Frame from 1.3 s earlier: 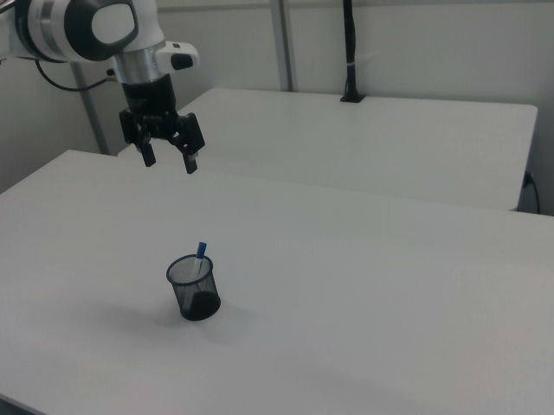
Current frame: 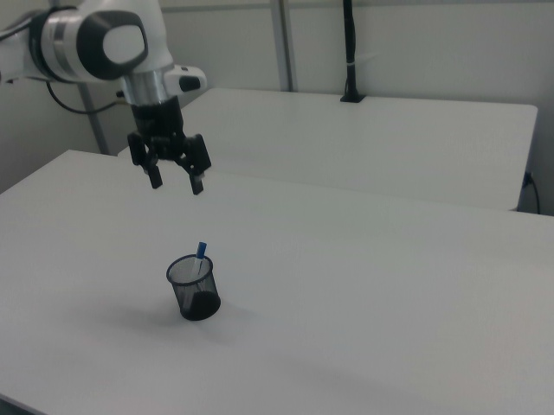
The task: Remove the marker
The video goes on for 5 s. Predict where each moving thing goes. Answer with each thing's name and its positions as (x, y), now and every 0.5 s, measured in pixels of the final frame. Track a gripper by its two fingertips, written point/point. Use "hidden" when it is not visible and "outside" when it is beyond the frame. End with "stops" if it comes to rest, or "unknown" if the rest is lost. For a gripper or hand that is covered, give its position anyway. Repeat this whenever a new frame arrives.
blue and white marker: (194, 278) (194, 278) (194, 278) (196, 274) (199, 260) (190, 233) (170, 239) (147, 259) (130, 275) (132, 280) (135, 285)
gripper: (198, 193)/(161, 188) (213, 230)/(177, 224) (214, 249)/(192, 245) (210, 251)/(202, 250) (211, 242)/(204, 241) (204, 198)/(197, 197) (160, 202)/(153, 201) (138, 235)/(131, 234) (144, 249)/(136, 248) (159, 245)/(133, 241) (184, 201)/(153, 197)

